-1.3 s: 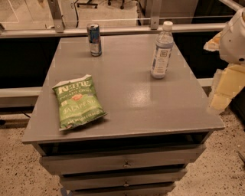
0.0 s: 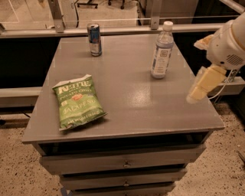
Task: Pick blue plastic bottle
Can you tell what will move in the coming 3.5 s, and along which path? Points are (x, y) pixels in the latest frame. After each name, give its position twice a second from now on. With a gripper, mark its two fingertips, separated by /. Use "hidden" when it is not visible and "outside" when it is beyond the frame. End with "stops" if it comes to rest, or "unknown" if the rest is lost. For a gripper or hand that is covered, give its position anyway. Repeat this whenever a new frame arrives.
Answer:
clear plastic bottle with blue label: (162, 53) (162, 53) (162, 53) (162, 53) (160, 52) (157, 53) (157, 46) (158, 39)
robot gripper: (190, 100)/(195, 45) (178, 94)/(188, 44) (165, 87)/(180, 43) (154, 81)/(171, 43) (145, 79)/(161, 47) (145, 70)/(155, 51) (146, 61)/(154, 46) (147, 54)/(156, 40)

